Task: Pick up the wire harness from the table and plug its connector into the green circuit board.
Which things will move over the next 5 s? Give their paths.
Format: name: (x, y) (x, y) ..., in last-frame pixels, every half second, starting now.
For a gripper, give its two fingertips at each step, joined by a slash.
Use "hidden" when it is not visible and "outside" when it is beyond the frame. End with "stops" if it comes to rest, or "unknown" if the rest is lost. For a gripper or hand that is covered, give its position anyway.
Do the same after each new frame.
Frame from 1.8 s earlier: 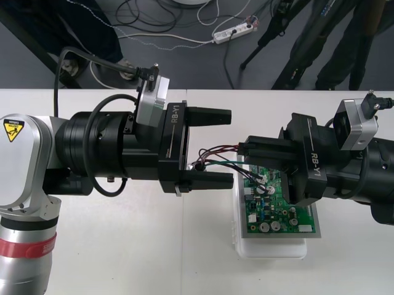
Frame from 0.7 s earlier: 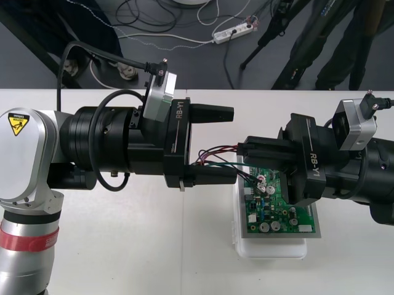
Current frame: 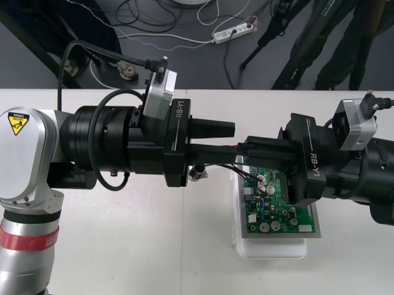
wire harness with black connector: (224, 163) (224, 163) (224, 164) (224, 164) (218, 159) (198, 160) (175, 162) (165, 166) (159, 170) (156, 175) (161, 191)
robot's left gripper: (231, 153)/(231, 135) (231, 144)/(232, 143) (232, 144)/(232, 143) (231, 144)/(232, 143) (226, 139)/(226, 138) (195, 137)/(196, 136) (170, 139)/(170, 138) (150, 139)/(150, 138) (146, 151)/(146, 150) (147, 160)/(148, 159) (156, 180)/(156, 179)
robot's right gripper: (248, 153)/(248, 147) (248, 149)/(248, 143) (248, 150)/(248, 143) (248, 181)/(248, 121) (250, 182)/(249, 122) (255, 187)/(252, 128) (279, 209)/(270, 154) (302, 194)/(300, 146) (327, 190)/(326, 145) (355, 192)/(351, 150) (354, 213)/(345, 173)

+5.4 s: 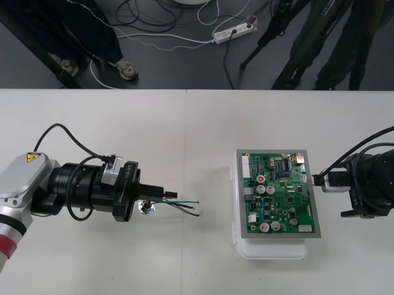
wire harness with black connector: (166, 203) (176, 216) (188, 215) (197, 209) (205, 203) (210, 202) (212, 202) (214, 202) stops
robot's left gripper: (160, 193)/(161, 192) (171, 206)/(171, 205) (184, 206)/(184, 205) (199, 200)/(199, 199) (207, 195)/(207, 195) (212, 195)/(212, 194) (218, 195)/(218, 194) (222, 198)/(222, 197) (227, 197)/(227, 196) stops
robot's right gripper: (346, 211)/(338, 172) (336, 215)/(327, 176) (325, 213)/(316, 176) (321, 211)/(314, 173) (319, 210)/(313, 172) stops

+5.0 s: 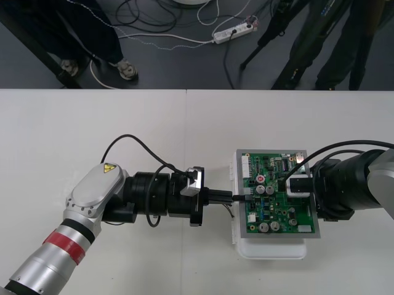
robot's left gripper: (229, 199)/(229, 198) (230, 199)/(230, 198) (232, 199)/(232, 198) (234, 198)/(234, 197) (235, 198)/(235, 197) (235, 204)/(234, 190) (227, 212)/(224, 172) (207, 206)/(206, 168) (184, 204)/(186, 164) (152, 208)/(158, 166) (121, 204)/(131, 161)
robot's right gripper: (317, 212)/(313, 173) (317, 212)/(313, 173) (317, 211)/(313, 173) (318, 211)/(313, 173) (318, 211)/(313, 173) (318, 211)/(313, 172) (318, 211)/(313, 172) (321, 211)/(317, 173) (348, 205)/(337, 165) (341, 201)/(329, 157) (334, 200)/(323, 152)

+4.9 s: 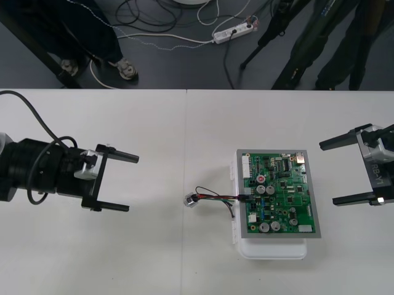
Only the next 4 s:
robot's left gripper: (127, 204)/(135, 161) (102, 204)/(116, 160) (97, 205)/(112, 160) (93, 200)/(107, 156) (87, 198)/(101, 155) (88, 204)/(104, 160) (86, 207)/(103, 163) stops
robot's right gripper: (335, 199)/(324, 151) (317, 198)/(311, 149) (306, 198)/(303, 151) (304, 206)/(300, 157) (303, 209)/(299, 160) (305, 207)/(302, 158) stops

